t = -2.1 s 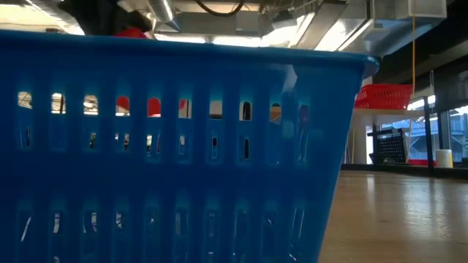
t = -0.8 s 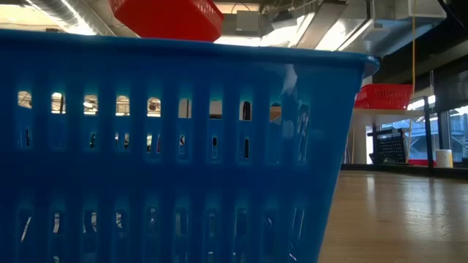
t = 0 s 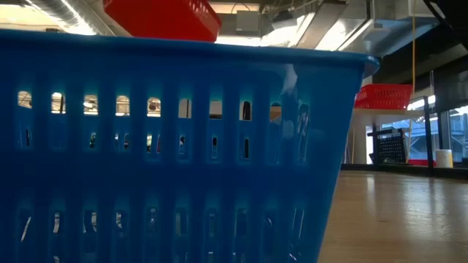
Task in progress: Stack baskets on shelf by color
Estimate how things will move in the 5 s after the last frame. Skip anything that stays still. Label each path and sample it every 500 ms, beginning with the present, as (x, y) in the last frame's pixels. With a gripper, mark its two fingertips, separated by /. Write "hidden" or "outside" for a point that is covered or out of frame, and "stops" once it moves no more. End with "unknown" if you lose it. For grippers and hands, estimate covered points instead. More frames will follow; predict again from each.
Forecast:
red plastic basket: (162, 10) (165, 10) (172, 12) (181, 19) (190, 15) (196, 1) (192, 0) (188, 0) (188, 0) (192, 0) (199, 0)
robot's left gripper: outside outside outside outside outside outside outside (175, 14)/(172, 10) (172, 16)/(168, 11) (174, 29)/(170, 23) outside
robot's right gripper: outside outside outside (209, 7)/(209, 7) (214, 10)/(214, 10) outside outside outside outside outside outside

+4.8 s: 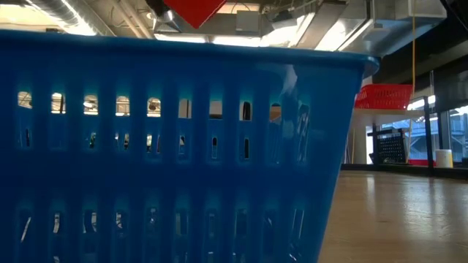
red plastic basket: (195, 0) (203, 0) (221, 4) (239, 9) (261, 11) (295, 4) (334, 18) (370, 39) (378, 57) (379, 72) (378, 74)
robot's left gripper: (166, 15)/(161, 8) outside outside outside outside outside outside outside outside outside outside
robot's right gripper: outside outside outside outside outside outside outside (365, 20)/(365, 20) (363, 45)/(363, 45) (360, 58)/(360, 58) (356, 63)/(356, 63)

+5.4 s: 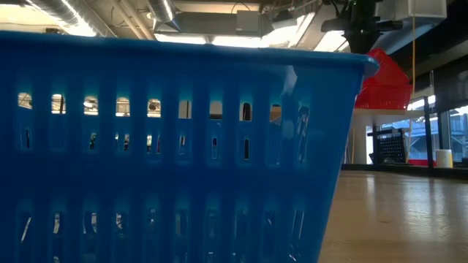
red plastic basket: (377, 75) (379, 83) (378, 83) (381, 81) (382, 81) (382, 81) (382, 81) (384, 91) stops
robot's right gripper: (355, 63)/(358, 63) (353, 63)/(359, 63) (349, 67)/(349, 67) (358, 78)/(358, 78) (347, 64)/(347, 64) (353, 69)/(353, 69) (356, 69)/(356, 69) (361, 77)/(361, 77) (334, 25)/(334, 25) outside outside

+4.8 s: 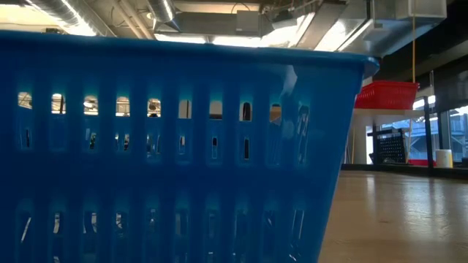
blue plastic basket: (165, 152) (165, 152) (165, 152) (165, 152) (165, 152) (165, 152) (165, 152) (165, 152) (165, 152) (164, 118) (163, 81)
robot's right gripper: outside outside outside outside outside outside outside (222, 30)/(218, 55) (253, 117)/(246, 129) (246, 142)/(244, 144) (225, 91)/(225, 91)

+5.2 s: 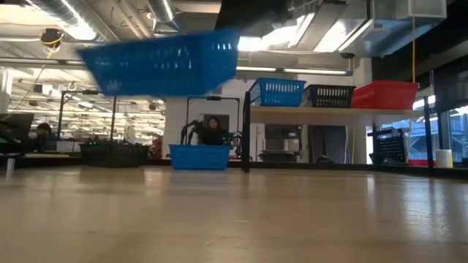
blue plastic basket: (163, 64) (170, 53) (177, 41) (181, 36) (182, 37) (183, 37) (184, 39) (182, 41) (177, 43) (189, 4) (227, 3)
robot's left gripper: outside outside outside (145, 10)/(137, 12) (157, 33)/(149, 37) (158, 28)/(150, 32) (161, 41)/(160, 42) (159, 43)/(159, 43) (155, 42)/(155, 42) outside (205, 4)/(205, 4)
robot's right gripper: (223, 46)/(223, 46) (223, 15)/(223, 15) (223, 19)/(223, 19) (223, 20)/(223, 20) (224, 20)/(224, 20) (224, 21)/(224, 21) (225, 21)/(225, 21) (220, 24)/(225, 27) outside outside outside

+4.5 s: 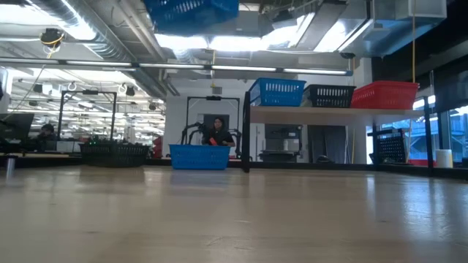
blue plastic basket: (189, 4) (227, 3) (249, 34) (265, 58) (265, 64) (266, 67) (267, 71) (268, 75) (270, 80) (273, 86) (273, 87)
robot's left gripper: outside (205, 4)/(205, 4) (227, 38)/(227, 38) (241, 62)/(241, 62) (242, 66)/(242, 66) (244, 73)/(244, 74) (244, 74)/(244, 75) (246, 73)/(245, 74) (250, 68)/(248, 72) (247, 50)/(246, 53) (218, 16)/(218, 16)
robot's right gripper: outside outside outside outside outside outside outside outside outside outside (304, 7)/(307, 12)

